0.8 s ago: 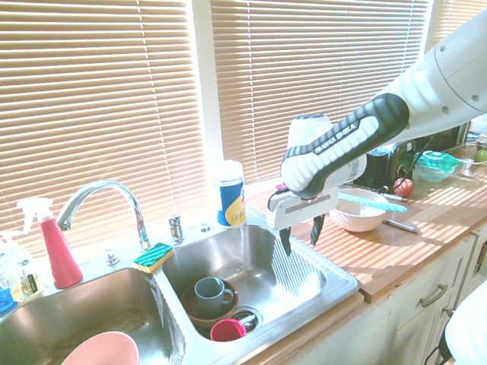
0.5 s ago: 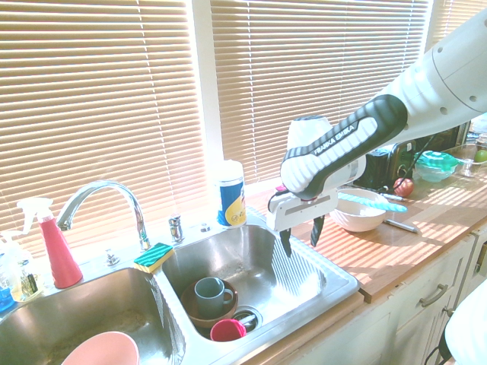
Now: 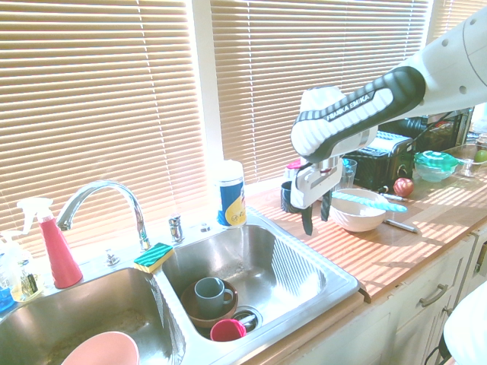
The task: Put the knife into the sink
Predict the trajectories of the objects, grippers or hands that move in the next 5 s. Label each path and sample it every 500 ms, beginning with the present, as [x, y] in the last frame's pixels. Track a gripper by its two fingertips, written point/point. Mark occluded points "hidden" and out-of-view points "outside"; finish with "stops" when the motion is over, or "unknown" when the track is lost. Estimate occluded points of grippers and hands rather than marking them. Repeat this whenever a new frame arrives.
light blue knife: [365, 202] [365, 202] [365, 202] [365, 202] [365, 202] [361, 202] [359, 193] [348, 179] [312, 199] [280, 238] [267, 270]
white robot gripper with black fingers: [309, 235]/[324, 221] [351, 211]/[359, 196] [367, 210]/[376, 197] [366, 213]/[377, 201] [364, 211]/[374, 202] [364, 211]/[370, 204] [362, 202]/[366, 197] [350, 188]/[353, 184] [313, 209]/[318, 204] [279, 249]/[285, 244] [264, 280]/[271, 275]

